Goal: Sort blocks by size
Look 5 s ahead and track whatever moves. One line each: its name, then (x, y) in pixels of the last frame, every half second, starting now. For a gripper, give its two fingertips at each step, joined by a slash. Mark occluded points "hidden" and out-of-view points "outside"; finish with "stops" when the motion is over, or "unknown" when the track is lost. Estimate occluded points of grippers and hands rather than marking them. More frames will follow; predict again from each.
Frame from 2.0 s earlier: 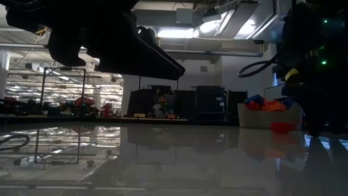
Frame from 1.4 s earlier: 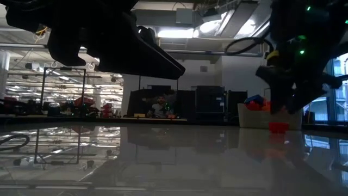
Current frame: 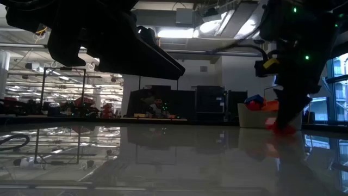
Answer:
red toy block: (281, 126) (272, 128) (272, 127) (273, 126) hidden hidden hidden hidden hidden hidden hidden
robot's right gripper: (279, 129)/(283, 125) (268, 118)/(270, 116) (272, 133)/(272, 129) (270, 133)/(271, 131) (295, 112)/(294, 115) outside outside outside outside (316, 86)/(322, 86) (329, 113)/(343, 105)

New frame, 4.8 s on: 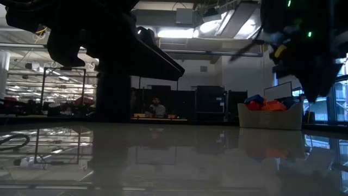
blue toy block: hidden hidden hidden hidden hidden hidden (305, 126) (278, 128) stops
robot's right gripper: (312, 100)/(324, 95) (346, 121)/outside (347, 121)/outside outside outside (345, 137)/(347, 135) (296, 134)/(298, 134) (269, 119)/(271, 121) (248, 100)/(249, 101) (268, 106)/(266, 105) (281, 114)/(269, 109)

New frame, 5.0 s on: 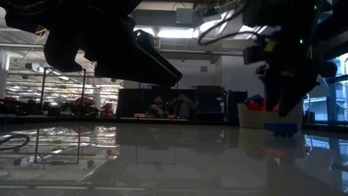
robot's left gripper: (181, 77)/(177, 82) (182, 77)/(178, 82) (182, 77)/(178, 81) (182, 77)/(178, 81) (182, 76)/(178, 81) (182, 76)/(179, 80) (184, 47)/(182, 46) (162, 39)/(161, 38) (122, 15)/(121, 14) (114, 38)/(113, 37) (98, 35)/(97, 34)
robot's right gripper: (281, 114)/(269, 109) (288, 137)/(276, 129) (289, 126)/(283, 124) outside outside outside (310, 53)/(301, 54) (250, 77)/(250, 77) (259, 47)/(259, 48) (279, 34)/(279, 34) (281, 44)/(281, 44)

